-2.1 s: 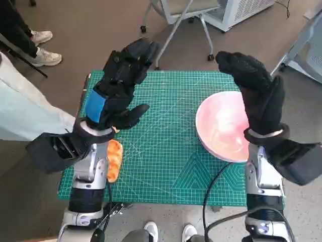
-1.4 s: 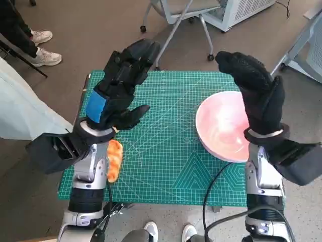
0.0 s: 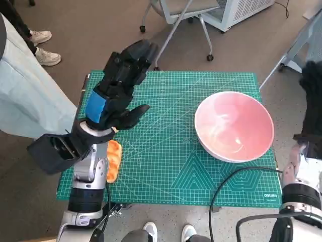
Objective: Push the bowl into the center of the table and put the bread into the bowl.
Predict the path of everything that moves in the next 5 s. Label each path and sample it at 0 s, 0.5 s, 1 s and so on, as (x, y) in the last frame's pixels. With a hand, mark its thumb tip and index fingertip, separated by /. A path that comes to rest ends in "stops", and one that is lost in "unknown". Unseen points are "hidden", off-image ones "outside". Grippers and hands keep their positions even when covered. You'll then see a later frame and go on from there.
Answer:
pink bowl: (234, 127) (234, 126) (233, 126) (218, 122) (201, 121) (191, 121) (181, 121) (176, 122) stops
left robot hand: (148, 106)/(154, 46) (147, 106)/(154, 47) (147, 106)/(154, 47) (144, 108)/(150, 48) (141, 109)/(147, 50) (138, 109)/(145, 50) (137, 109)/(143, 51) (138, 110)/(143, 52) (139, 111)/(145, 53) (142, 111)/(150, 52) (146, 111)/(155, 51)
right robot hand: (321, 81)/(309, 65) (312, 94)/(296, 82) (300, 106)/(279, 99) (280, 103)/(258, 99) (264, 95)/(241, 91) (253, 90)/(230, 87) (243, 85)/(220, 83) (241, 80)/(218, 78) (250, 75)/(223, 70) (250, 76)/(213, 66) (250, 77)/(204, 62)

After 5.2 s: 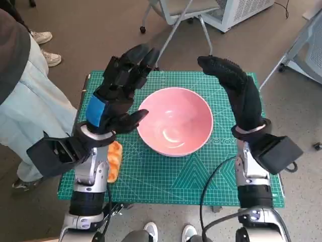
left robot hand: (147, 111)/(156, 51) (128, 126)/(133, 65) (109, 140)/(110, 80) (91, 155)/(103, 104) (76, 166)/(104, 129) (75, 166)/(113, 143) (82, 166)/(121, 148) (91, 167)/(129, 153) (95, 170)/(133, 158) (97, 171)/(129, 163) (97, 169)/(123, 165)
right robot hand: (250, 78)/(200, 60) (250, 80)/(200, 61) (250, 82)/(200, 62) (250, 82)/(199, 62) (249, 81)/(199, 62) (250, 80)/(200, 62) (253, 81)/(202, 63) (253, 82)/(203, 64) (254, 83)/(204, 65) stops

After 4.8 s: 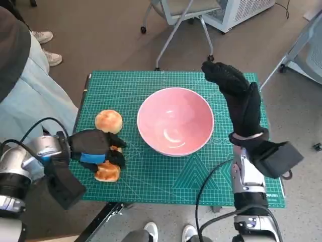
long ridged bread: (109, 160) (109, 159) (108, 159) (105, 159) (103, 151) (107, 134) (131, 115) (155, 97) (168, 93) (174, 98) (176, 108)
left robot hand: (97, 169)/(123, 165) (98, 168)/(122, 164) (95, 169)/(120, 164) (92, 169)/(117, 163) (90, 164)/(116, 156) (93, 149)/(120, 140) (117, 130)/(146, 122) (141, 112)/(172, 104) (155, 106)/(186, 98) (162, 109)/(193, 100) (160, 108)/(194, 93)
right robot hand: (254, 84)/(205, 66) (255, 84)/(206, 66) (257, 83)/(207, 65) (258, 83)/(207, 65) (258, 83)/(206, 66) (259, 83)/(207, 66) (261, 85)/(209, 67) (263, 86)/(211, 67) (268, 88)/(216, 68) (274, 91)/(222, 70) (277, 93)/(225, 70)

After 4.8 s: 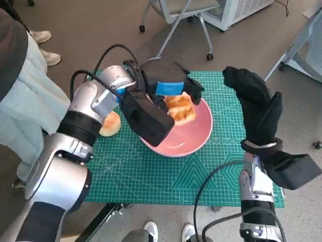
long ridged bread: (177, 101) (174, 117) (173, 126) (175, 126) stops
left robot hand: (167, 110)/(197, 101) (150, 105)/(189, 80) (129, 102)/(171, 65) (102, 103)/(139, 60) (80, 106)/(113, 57) (86, 115)/(116, 71) (95, 123)/(117, 84) (98, 131)/(120, 96) (100, 137)/(122, 105) (102, 136)/(125, 114) (98, 128)/(122, 110)
right robot hand: (278, 93)/(226, 71) (276, 92)/(224, 70) (273, 91)/(222, 69) (270, 90)/(218, 69) (267, 89)/(214, 70) (267, 90)/(214, 71) (272, 91)/(218, 71) (274, 92)/(220, 73) stops

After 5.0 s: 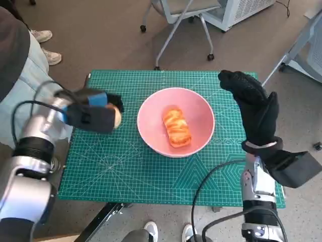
round bread bun: (107, 116) (111, 76) (129, 79) (151, 93) (173, 106) (179, 113) (186, 120) (193, 128) stops
left robot hand: (98, 128)/(122, 110) (105, 90)/(129, 66) (120, 90)/(148, 69) (138, 99)/(171, 84) (156, 108)/(194, 99) (152, 108)/(181, 76) (147, 108)/(167, 52) (143, 107)/(153, 29) (141, 107)/(151, 26) (139, 106)/(149, 25) (140, 106)/(150, 27)
right robot hand: (274, 93)/(221, 74) (273, 92)/(221, 75) (276, 93)/(223, 75) (281, 94)/(226, 75) (285, 95)/(229, 75) (291, 90)/(231, 67) (297, 84)/(233, 59) (303, 79)/(235, 50) (302, 71)/(232, 42) (300, 64)/(229, 35) (299, 63)/(227, 35)

